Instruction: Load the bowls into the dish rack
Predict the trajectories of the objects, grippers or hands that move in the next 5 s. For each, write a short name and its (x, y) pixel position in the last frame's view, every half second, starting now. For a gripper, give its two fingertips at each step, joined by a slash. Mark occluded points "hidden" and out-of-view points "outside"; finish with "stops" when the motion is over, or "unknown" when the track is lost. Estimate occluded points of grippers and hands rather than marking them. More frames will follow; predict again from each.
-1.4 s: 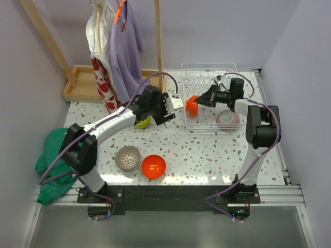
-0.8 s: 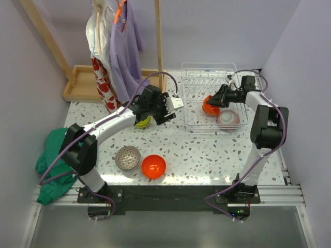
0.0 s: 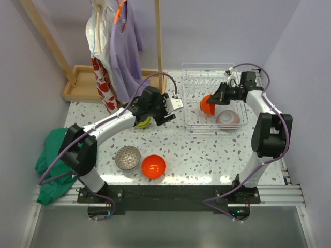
orange bowl: (207, 105) (203, 106) (199, 106) (200, 108) (208, 112) (208, 113) (209, 111) (213, 106) stops
robot's left gripper: (165, 107)/(169, 119) (163, 108)/(168, 120) (163, 109)/(167, 122) (164, 110)/(168, 123) (161, 109)/(166, 122) (157, 109)/(162, 123) (156, 110)/(161, 124) (156, 111)/(161, 125) (152, 107)/(158, 122) (139, 99)/(150, 115) (122, 91)/(138, 103)
robot's right gripper: (207, 101)/(207, 102) (197, 98)/(197, 98) (196, 102)/(196, 102) (210, 105)/(211, 106) (217, 101)/(218, 101) (207, 109)/(207, 109) (206, 113)/(206, 113) (212, 111)/(212, 111) (211, 107)/(215, 105) (178, 140)/(179, 129) (167, 168)/(161, 157)

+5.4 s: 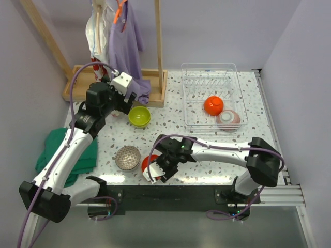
orange bowl: (154, 166) (157, 161) (172, 130) (191, 106) (202, 100) (203, 101) (204, 103) (210, 103) (213, 104) stops
robot's left gripper: (114, 89)/(132, 100) (114, 90)/(131, 101) (120, 93)/(135, 103) (163, 89)/(172, 102) (175, 91)/(179, 97) (185, 96)/(185, 96) (193, 99)/(193, 99) (198, 103)/(198, 103) (203, 102)/(203, 102) (196, 98)/(196, 98) (186, 106)/(186, 106)
robot's right gripper: (164, 175)/(158, 168) (163, 175)/(162, 173) (168, 153)/(168, 153) (191, 110)/(191, 110) (201, 99)/(201, 99) (205, 96)/(205, 96) (206, 99)/(206, 100) (212, 98)/(213, 98) (221, 94)/(224, 95) (208, 96)/(208, 96) (205, 100)/(205, 100)

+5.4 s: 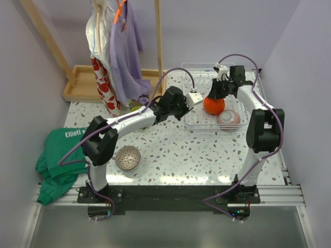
robot's left gripper: (188, 112)/(188, 112) (188, 112)/(188, 112) (166, 94)/(173, 105) (120, 117)/(130, 129) (100, 120)/(114, 130) stops
robot's right gripper: (209, 97)/(209, 97) (221, 97)/(221, 97) (214, 93)/(220, 90) (174, 121)/(178, 112) (149, 122)/(151, 113) (142, 126)/(144, 117) (142, 124)/(143, 119) (141, 123)/(142, 122) (140, 123)/(141, 118) (140, 124)/(141, 118) (140, 124)/(140, 122)

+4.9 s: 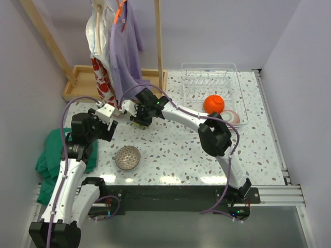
lime green bowl: (141, 114) (153, 110) (167, 106) (181, 102) (191, 103) (192, 106) (193, 109) (193, 110) (193, 113) (196, 115) (200, 116)
robot's left gripper: (100, 120)/(114, 128) (101, 121)/(114, 128) (106, 119)/(117, 127) (135, 115)/(140, 125) (152, 110)/(155, 120) (148, 108)/(152, 118) (149, 109)/(152, 118) (150, 108)/(154, 117) (151, 108)/(155, 117) (153, 108)/(157, 117) (155, 108)/(159, 118)
robot's right gripper: (140, 125)/(141, 121) (140, 123)/(140, 122) (144, 115)/(144, 115) (177, 102)/(177, 102) (193, 97)/(193, 97) (196, 100)/(196, 100) (196, 105)/(196, 105) (196, 106)/(196, 107) (195, 104)/(196, 104) (199, 108)/(199, 109) (205, 107)/(206, 110)

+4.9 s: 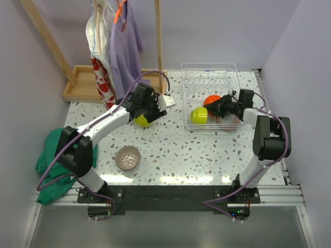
lime green bowl: (199, 116) (203, 118) (206, 121) stops
lime green bowl: (144, 117) hidden hidden hidden hidden hidden (197, 99) (216, 106) (217, 109) (218, 112) (218, 112)
robot's left gripper: (155, 108)/(158, 117) (156, 106)/(160, 117) (147, 110)/(152, 124) (146, 118)/(150, 129) (148, 121)/(149, 122) (161, 113)/(161, 113) (198, 104)/(198, 104) (211, 110)/(211, 110) (216, 111)/(216, 111) stops
robot's right gripper: (204, 107)/(204, 109) (215, 109)/(219, 112) (210, 105)/(216, 105) (212, 107)/(219, 105) (214, 108)/(221, 106) (220, 109)/(228, 108) (231, 111)/(239, 111) (236, 112)/(244, 112) (236, 112)/(244, 113) (234, 112)/(239, 113) (227, 114)/(231, 114)

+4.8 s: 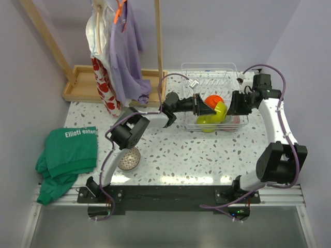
lime green bowl: (206, 122) (206, 122) (206, 122) (200, 120) (197, 120) stops
lime green bowl: (218, 112) (219, 113) (219, 114) (214, 115) (209, 116) (204, 117) (202, 118) (202, 118) (202, 118) (199, 117) (198, 118)
robot's left gripper: (216, 112)/(216, 112) (217, 113)/(217, 113) (217, 115)/(217, 115) (208, 114)/(209, 114) (199, 104)/(201, 106) (179, 111)/(183, 116) (155, 116)/(159, 122) (147, 116)/(151, 123) (146, 117)/(150, 124) (140, 122)/(144, 129) (138, 123)/(142, 130)
robot's right gripper: (227, 113)/(232, 114) (228, 114)/(232, 114) (227, 115)/(231, 115) (218, 116)/(221, 116) (218, 114)/(221, 114) (214, 115)/(216, 115) (198, 112)/(200, 111) (205, 110)/(205, 110) (208, 113)/(208, 113) (201, 111)/(201, 111) (197, 112)/(197, 112)

